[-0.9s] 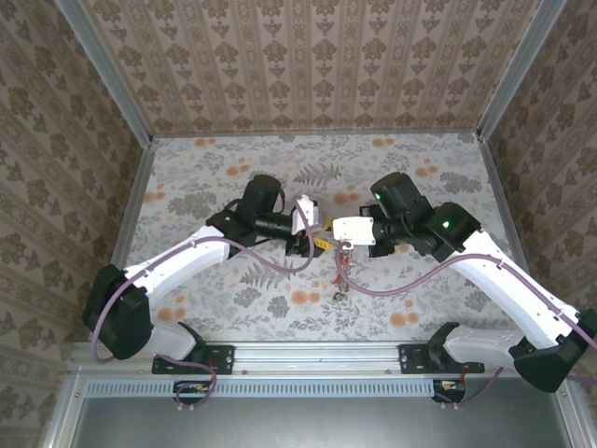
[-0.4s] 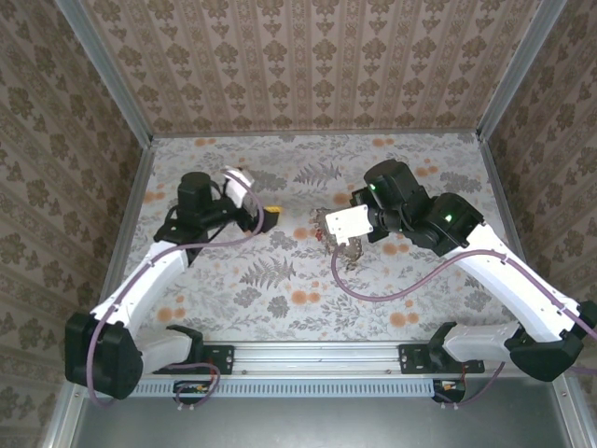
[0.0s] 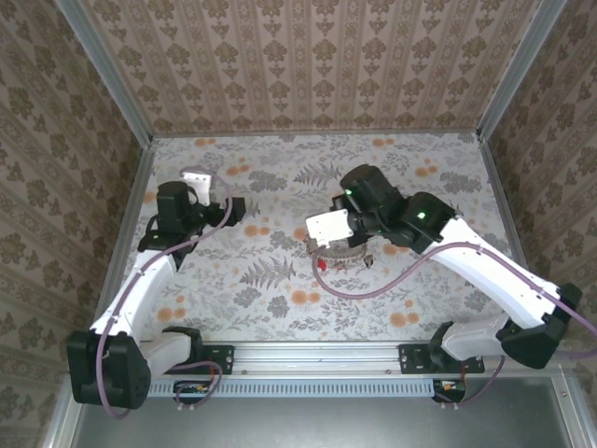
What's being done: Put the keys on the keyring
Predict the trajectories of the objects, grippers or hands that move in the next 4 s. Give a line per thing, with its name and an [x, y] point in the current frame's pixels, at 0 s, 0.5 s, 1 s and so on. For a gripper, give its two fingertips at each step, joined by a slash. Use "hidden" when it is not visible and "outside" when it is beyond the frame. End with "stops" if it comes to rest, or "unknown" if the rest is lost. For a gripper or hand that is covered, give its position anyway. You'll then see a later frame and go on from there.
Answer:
large metal keyring with tagged keys: [339, 251] [246, 259] [257, 271] [288, 274] [318, 278] [324, 280] stops
robot's left gripper: [210, 196]/[241, 200] [181, 207]/[215, 204] [177, 210]/[211, 207] [182, 216]/[215, 212] [179, 224]/[212, 217] [162, 216]/[197, 210] [184, 221]/[218, 223] [182, 216]/[214, 218] [182, 213]/[214, 213]
robot's right gripper: [333, 217]/[333, 216] [265, 233]/[265, 231] [270, 251]/[270, 250] [344, 272]/[344, 271] [379, 291]/[377, 282] [376, 259]/[391, 228] [399, 226]/[433, 221] [395, 215]/[426, 212] [397, 206]/[428, 205]

